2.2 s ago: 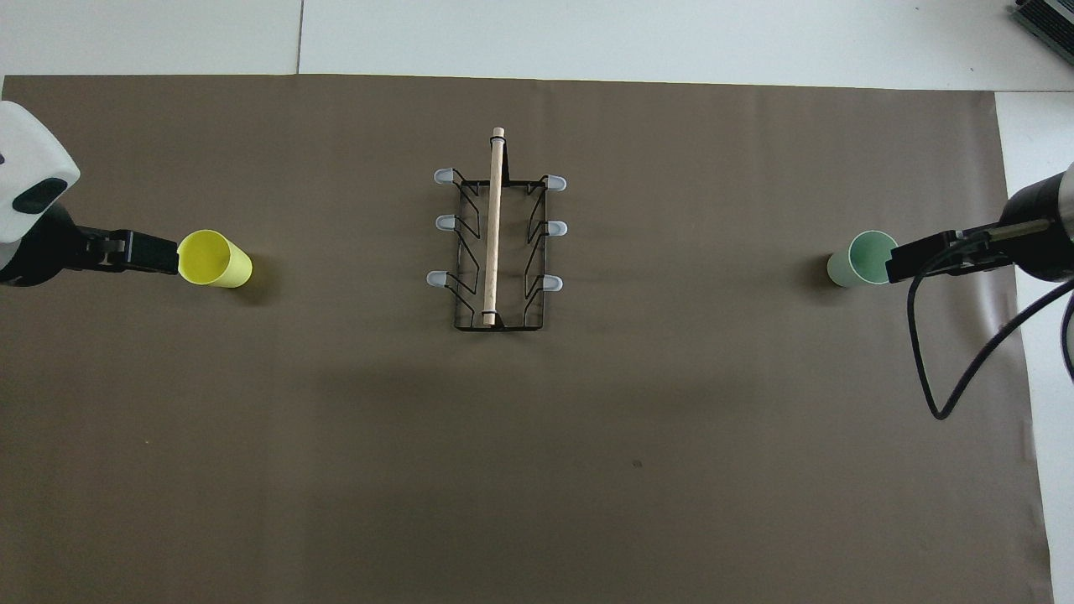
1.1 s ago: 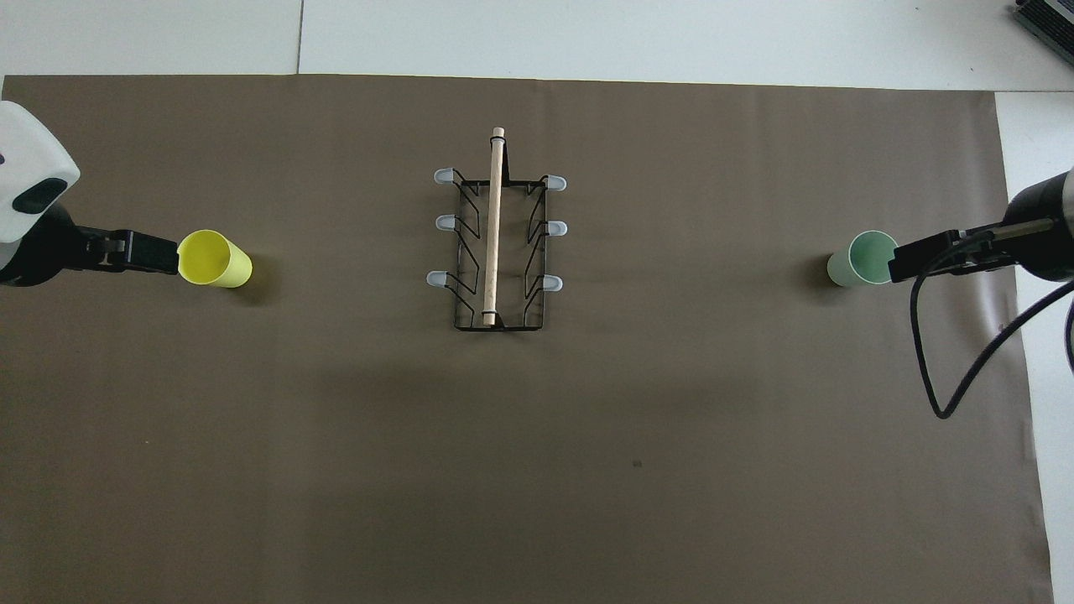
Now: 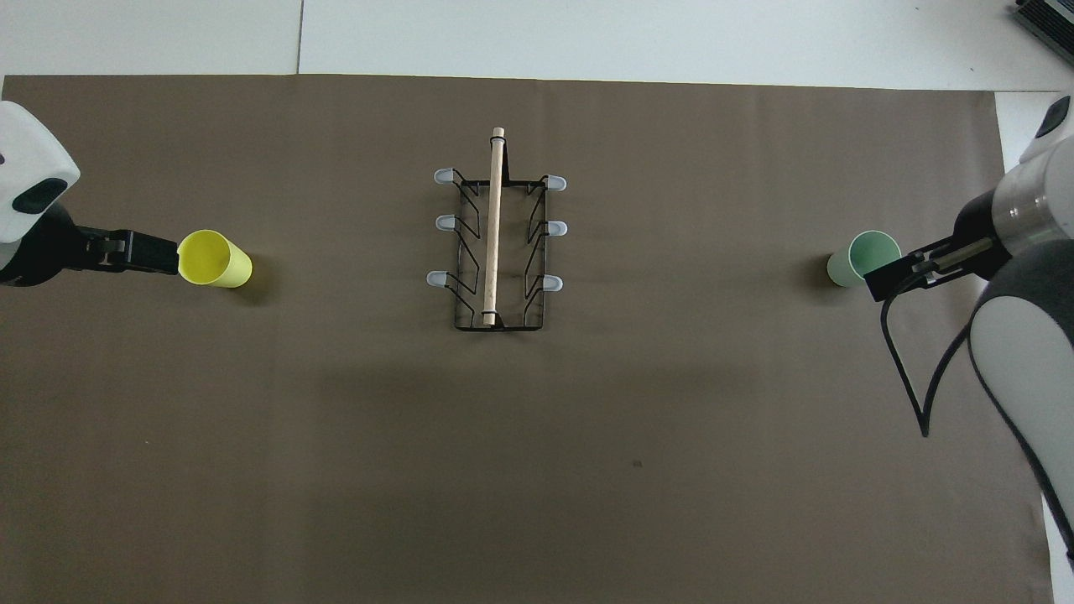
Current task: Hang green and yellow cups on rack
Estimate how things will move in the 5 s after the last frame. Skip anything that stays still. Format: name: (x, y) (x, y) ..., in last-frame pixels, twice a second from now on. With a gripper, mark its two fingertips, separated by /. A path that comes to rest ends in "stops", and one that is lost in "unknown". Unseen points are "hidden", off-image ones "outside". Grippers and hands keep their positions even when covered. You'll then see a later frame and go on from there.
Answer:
robot's right gripper: (960, 257)/(877, 287) (940, 210)/(880, 272) (869, 188)/(851, 263) (849, 186)/(865, 255) (809, 212)/(837, 270) (789, 243)/(812, 297) (821, 255)/(837, 310) (827, 244)/(848, 298) (842, 238)/(866, 291) (856, 230)/(881, 281) (870, 232)/(890, 272)

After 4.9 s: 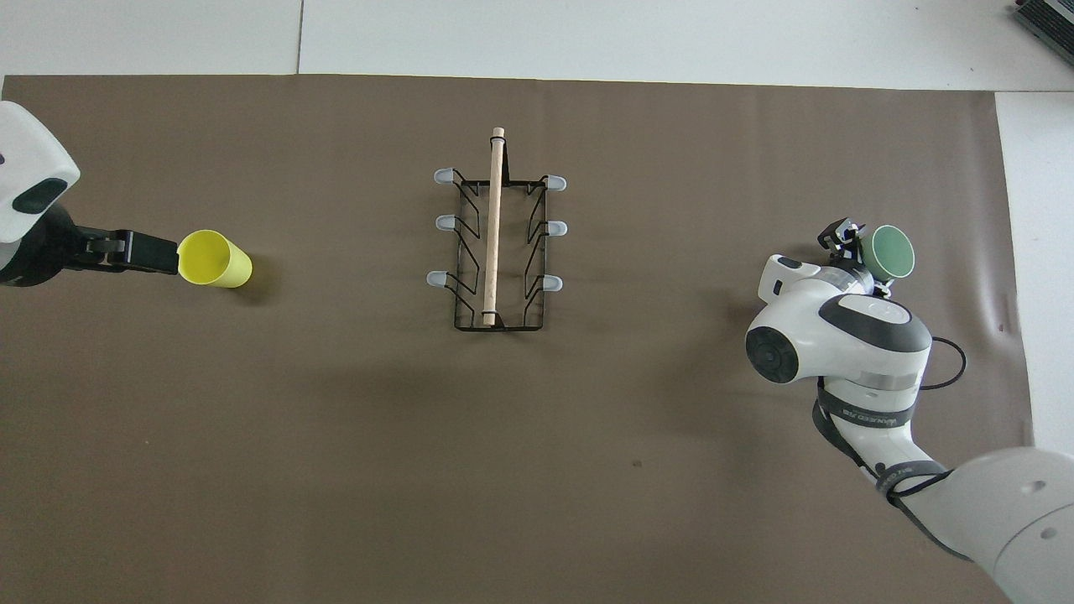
green cup: (879, 255) (884, 253) (875, 253) (869, 243) (861, 243) hidden hidden (721, 245) (656, 214) (569, 217) (543, 241)
robot's right gripper: (864, 228)/(890, 277) (872, 233)/(891, 270) (865, 231)/(878, 270) (855, 224)/(866, 267) (851, 226)/(853, 273) (817, 237)/(809, 283) (777, 245)/(759, 291) (717, 236)/(693, 279) (661, 194)/(630, 236) (570, 203)/(531, 236) (547, 230)/(508, 257)

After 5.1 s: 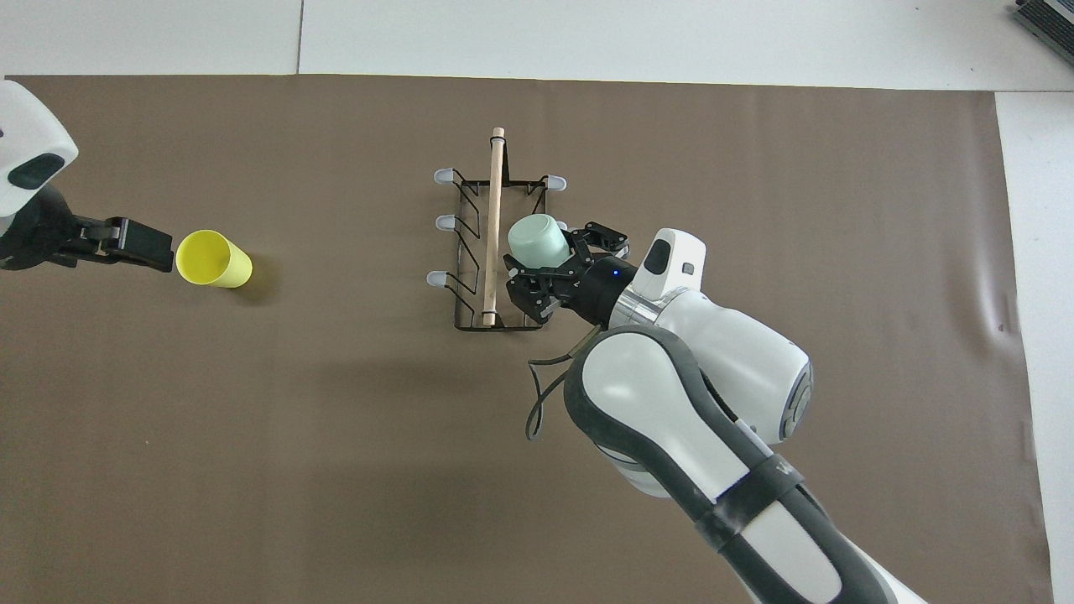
green cup: (540, 243) (553, 262) (555, 274) (549, 278) (544, 285) stops
robot's left gripper: (164, 262)/(73, 258) (172, 217)/(102, 240) (117, 237)/(103, 296) (125, 242)/(147, 298) (122, 257)/(154, 307) (160, 256)/(194, 306) (181, 253)/(217, 303) (187, 249)/(224, 297) (189, 241)/(228, 286) (203, 238)/(242, 282) (218, 232)/(250, 266)
robot's right gripper: (548, 231)/(510, 259) (555, 247)/(519, 273) (556, 260)/(521, 286) (555, 262)/(521, 286) (550, 235)/(498, 271) (575, 189)/(525, 237) (617, 166)/(585, 228) (670, 189)/(661, 254) (702, 213)/(705, 281) (768, 235)/(756, 308) (806, 239)/(775, 304)

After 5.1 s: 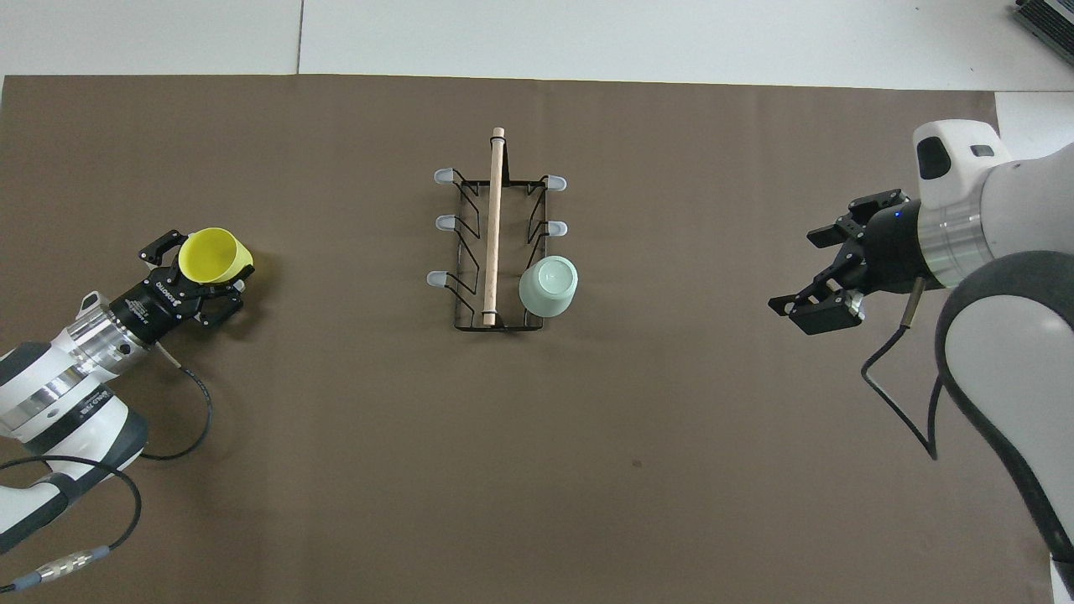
yellow cup: (217, 258) (186, 241) (181, 225) (224, 226) (247, 226) hidden hidden (361, 265) (377, 269) (397, 277) (404, 281)
robot's left gripper: (220, 232)/(250, 264) (192, 215)/(221, 252) (192, 200)/(207, 246) (239, 197)/(242, 248) (246, 210)/(244, 265) (284, 239)/(276, 294) (290, 227)/(281, 282) (333, 232)/(322, 283) (378, 246)/(363, 295) (395, 254)/(378, 301) (404, 258)/(387, 305)
robot's right gripper: (812, 242)/(776, 304) (850, 274)/(794, 319) (890, 279)/(830, 320) (941, 288)/(868, 323) (956, 283)/(874, 307) (956, 256)/(874, 278) stops

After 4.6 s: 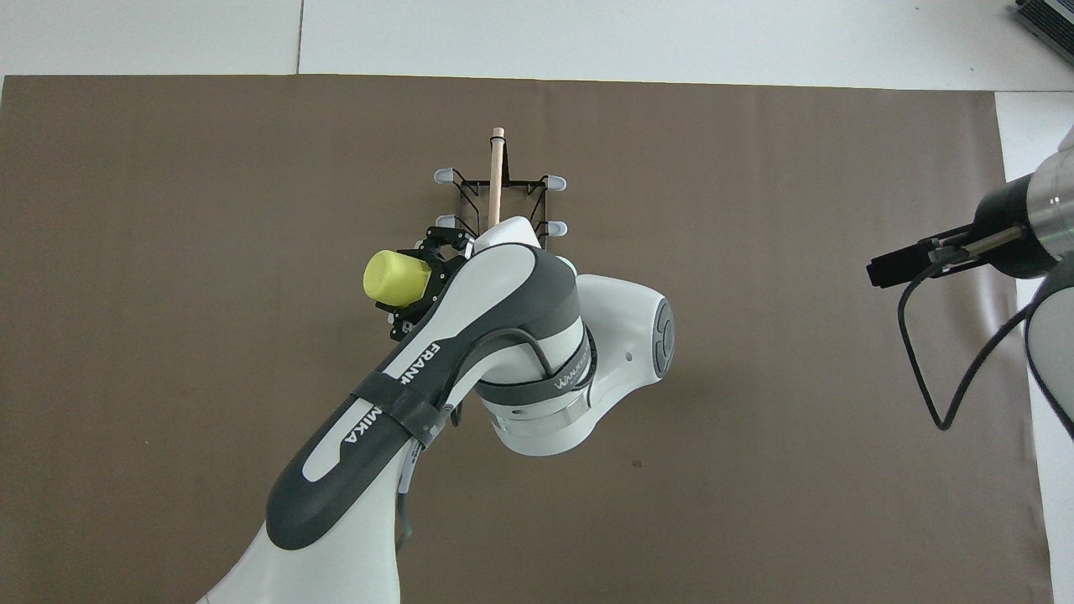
yellow cup: (399, 279) (404, 282) (404, 285) (404, 288) (401, 284) (404, 275) (411, 274) (426, 280) (443, 287) hidden (446, 290)
robot's left gripper: (399, 255)/(382, 303) (403, 258)/(386, 305) (385, 257)/(369, 306) (405, 264)/(386, 311) (398, 263)/(380, 310) (396, 247)/(381, 294) (410, 250)/(395, 296) (427, 245)/(404, 310) (428, 238)/(404, 304) (338, 157)/(302, 228) (271, 132)/(213, 191)

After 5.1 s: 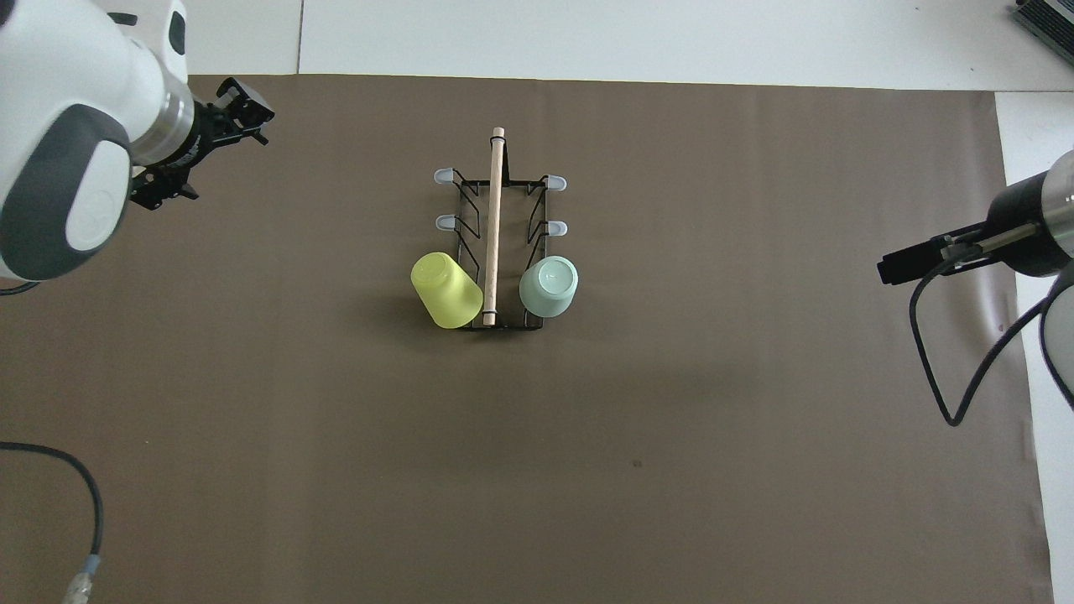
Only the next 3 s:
robot's left gripper: (259, 137)/(197, 189) (184, 198)/(100, 210) (126, 270)/(27, 275) (99, 285)/(1, 291) (123, 291)/(27, 293) stops
robot's right gripper: (970, 251)/(887, 272) (975, 251)/(892, 271) (982, 251)/(897, 271) (980, 251)/(896, 272) (976, 250)/(892, 272) (976, 251)/(892, 272) (996, 249)/(910, 266)

